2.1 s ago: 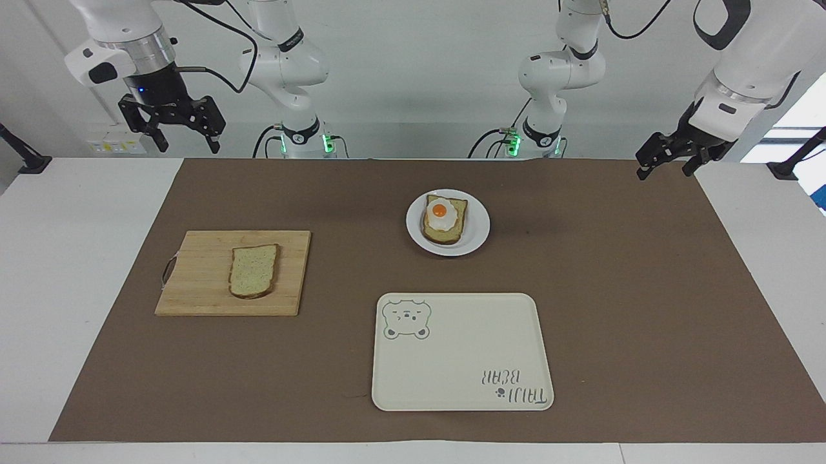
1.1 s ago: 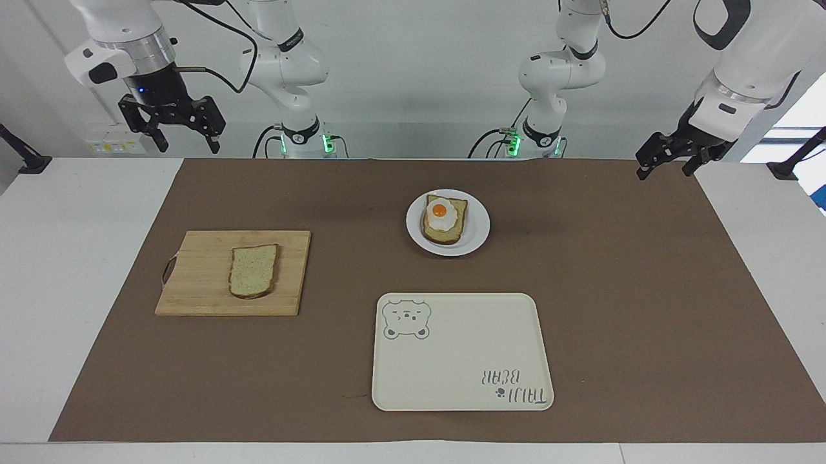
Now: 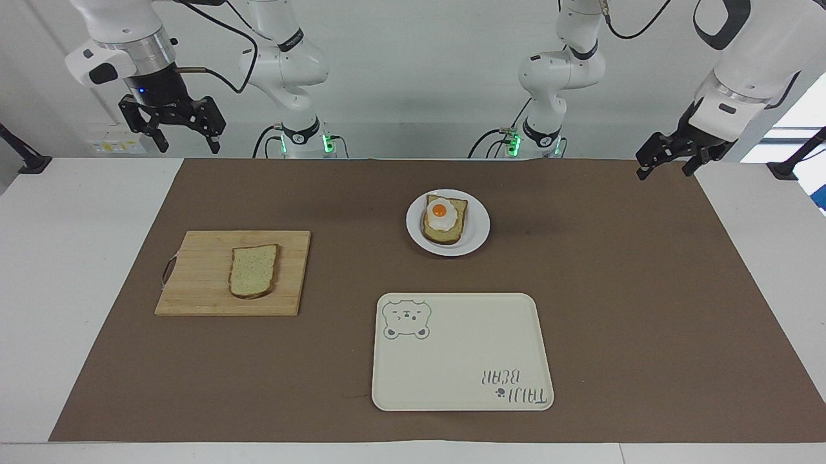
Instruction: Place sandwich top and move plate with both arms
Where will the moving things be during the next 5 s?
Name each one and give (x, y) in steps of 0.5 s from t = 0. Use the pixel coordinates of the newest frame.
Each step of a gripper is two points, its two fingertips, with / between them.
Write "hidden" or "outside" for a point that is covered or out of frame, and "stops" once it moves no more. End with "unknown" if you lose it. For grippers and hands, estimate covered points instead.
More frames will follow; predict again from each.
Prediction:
robot's right gripper: (167, 149)/(215, 150) (167, 149)/(215, 150) (167, 149)/(215, 150) (170, 154)/(217, 155) (186, 195)/(232, 192) (202, 251)/(243, 244) (198, 262)/(237, 253) (198, 271)/(235, 261) (210, 280)/(245, 268) (218, 281)/(251, 268) (231, 279)/(248, 272)

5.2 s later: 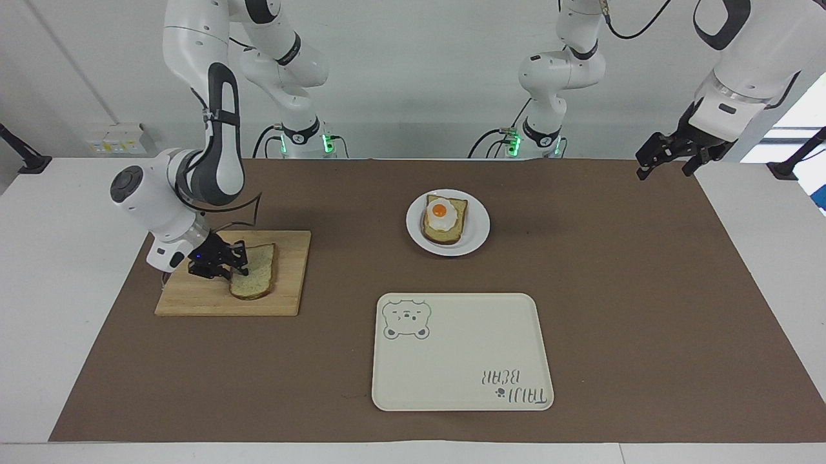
bread slice: (253, 271) (254, 271) (257, 271) (261, 267) (299, 260) (356, 251) (404, 231) (435, 213) (450, 205) stops
robot's left gripper: (642, 176)/(685, 172) (642, 176)/(685, 172) (642, 176)/(685, 172) (642, 176)/(685, 172) (642, 176)/(685, 172) (642, 174)/(684, 170) (623, 169)/(665, 169) (610, 175)/(649, 177) (607, 175)/(644, 180) (598, 179)/(629, 191) (585, 193)/(615, 206)
robot's right gripper: (232, 279)/(246, 273) (236, 277)/(240, 275) (238, 276)/(242, 274) (240, 269)/(244, 268) (280, 262)/(284, 261) (342, 250)/(346, 249) (389, 230)/(393, 229) (417, 211)/(421, 210) (431, 205)/(435, 204) (438, 207)/(441, 206) (437, 210)/(440, 209)

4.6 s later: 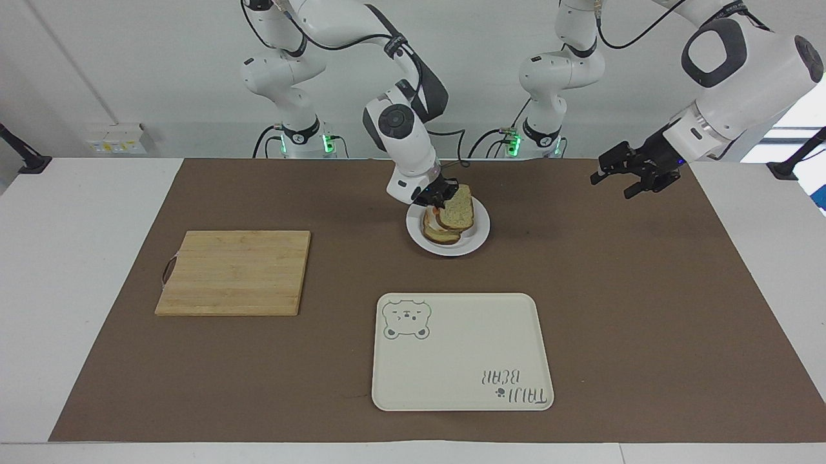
robot's left gripper: (594, 182)/(624, 195) (583, 195)/(613, 208) (583, 196)/(612, 208) (571, 203)/(598, 217) (520, 215)/(544, 228) (490, 216)/(512, 228) (481, 213)/(499, 223) (478, 211)/(491, 221) (472, 209)/(482, 218) (469, 214)/(474, 219) (470, 216)/(471, 217)
robot's right gripper: (438, 208)/(442, 207) (436, 211)/(440, 210) (432, 212)/(438, 211) (417, 217)/(447, 210) (388, 229)/(423, 222) (338, 222)/(377, 218) (296, 192)/(337, 191) (257, 167)/(299, 170) (211, 140)/(253, 146) (158, 120)/(201, 128) (159, 127)/(202, 134)

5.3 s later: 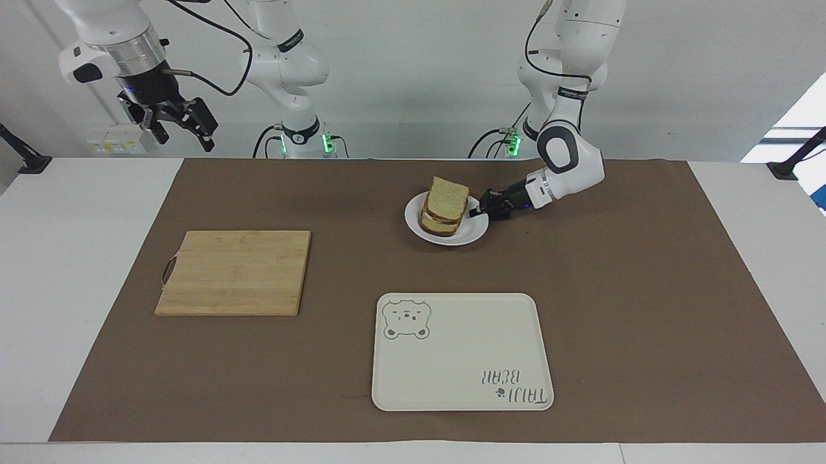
bread slice: (447, 200) (446, 204) (444, 206) (451, 211) (470, 227) (479, 239) (486, 249) (480, 266) (475, 284) (472, 302) (466, 310)
white plate: (447, 218) (446, 222) (446, 225) (452, 230) (471, 247) (481, 259) (489, 270) (482, 288) (476, 307) (472, 326) (467, 333)
bread slice with fried egg: (443, 215) (442, 218) (440, 221) (446, 225) (465, 242) (475, 255) (482, 265) (476, 282) (469, 300) (466, 319) (459, 326)
robot's left gripper: (470, 216)/(471, 217) (469, 218)/(470, 218) (468, 216)/(469, 217) (477, 218)/(478, 219) (496, 233)/(497, 233) (507, 248)/(508, 249) (519, 256)/(520, 257) (512, 273)/(512, 273) (506, 296)/(507, 296) (502, 310)/(503, 311) (495, 317)/(495, 317)

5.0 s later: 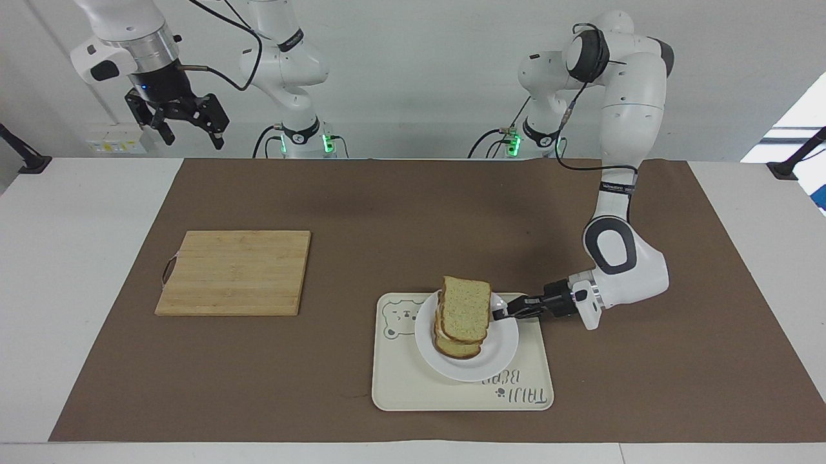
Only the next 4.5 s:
robot's left gripper: (495, 317)/(496, 317) (492, 321)/(494, 322) (503, 320)/(512, 327) (517, 313)/(529, 318) (539, 299)/(566, 300) (587, 269)/(623, 269) (613, 237)/(654, 234) (629, 207)/(672, 205) (632, 178)/(677, 177) (632, 178)/(676, 177)

